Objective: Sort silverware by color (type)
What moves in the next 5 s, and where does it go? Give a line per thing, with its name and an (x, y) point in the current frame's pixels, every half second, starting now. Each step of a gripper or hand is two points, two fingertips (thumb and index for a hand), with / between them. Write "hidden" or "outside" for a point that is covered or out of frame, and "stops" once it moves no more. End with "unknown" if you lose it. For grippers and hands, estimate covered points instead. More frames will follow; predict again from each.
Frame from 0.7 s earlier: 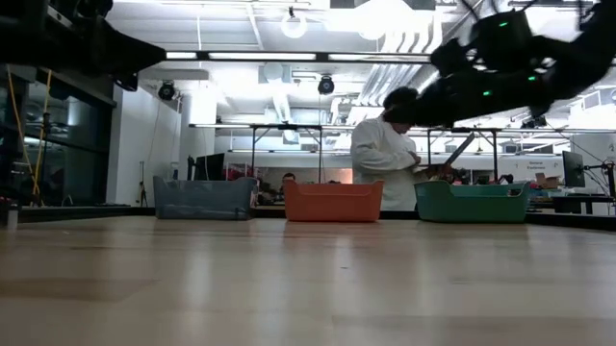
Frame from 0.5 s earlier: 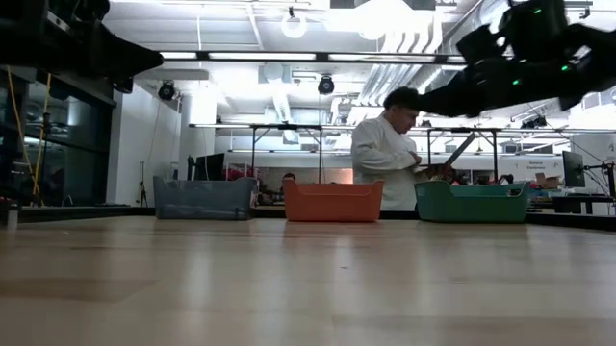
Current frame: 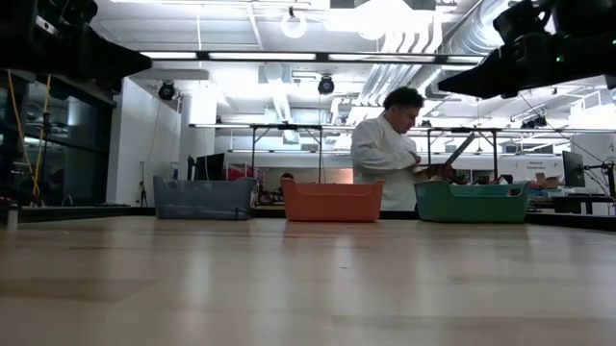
robot's left gripper: (151, 64)/(151, 64) (149, 72)/(149, 72) (151, 74)/(151, 74) (159, 80)/(159, 80) stops
robot's right gripper: (439, 86)/(439, 86) (462, 79)/(462, 79) (470, 85)/(470, 85) (468, 101)/(468, 101) stops

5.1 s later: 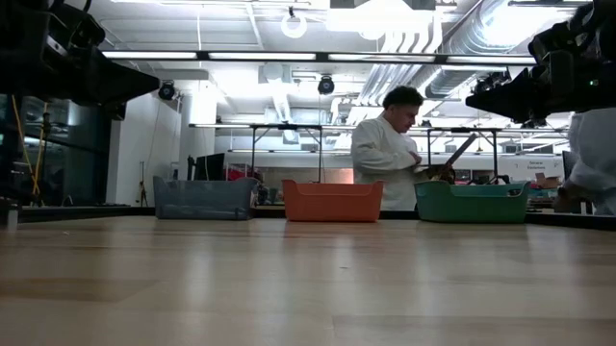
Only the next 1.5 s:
gray laptop: (449, 158) (470, 161) (491, 165) (512, 168)
hand on the left: (418, 161)/(421, 165) (446, 163)/(451, 168) (474, 165)/(481, 170) (501, 166)/(511, 172)

